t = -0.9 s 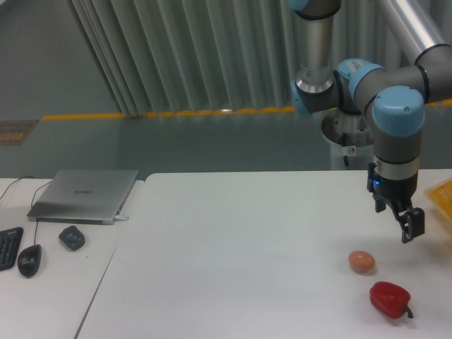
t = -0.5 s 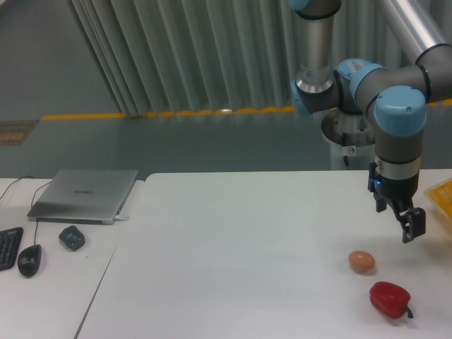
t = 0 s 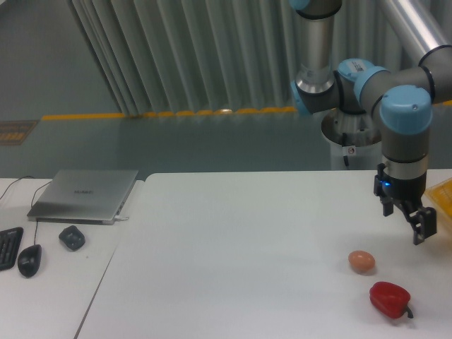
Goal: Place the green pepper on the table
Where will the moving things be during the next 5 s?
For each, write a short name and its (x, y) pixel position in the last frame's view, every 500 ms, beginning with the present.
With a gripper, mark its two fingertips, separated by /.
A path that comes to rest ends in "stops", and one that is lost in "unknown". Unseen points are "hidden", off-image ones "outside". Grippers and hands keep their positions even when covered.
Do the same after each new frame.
gripper: (420, 240)/(390, 215) (430, 240)/(398, 215) outside/(430, 204) outside outside outside outside outside outside stops

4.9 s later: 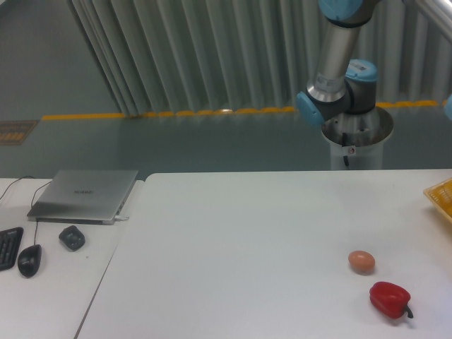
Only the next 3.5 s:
green bell pepper: hidden hidden hidden hidden hidden (408, 242) (400, 247) (394, 254)
gripper: outside outside outside outside (438, 235)/(418, 224) (415, 248)/(396, 237) (409, 253)/(390, 241) (414, 255)/(384, 237)

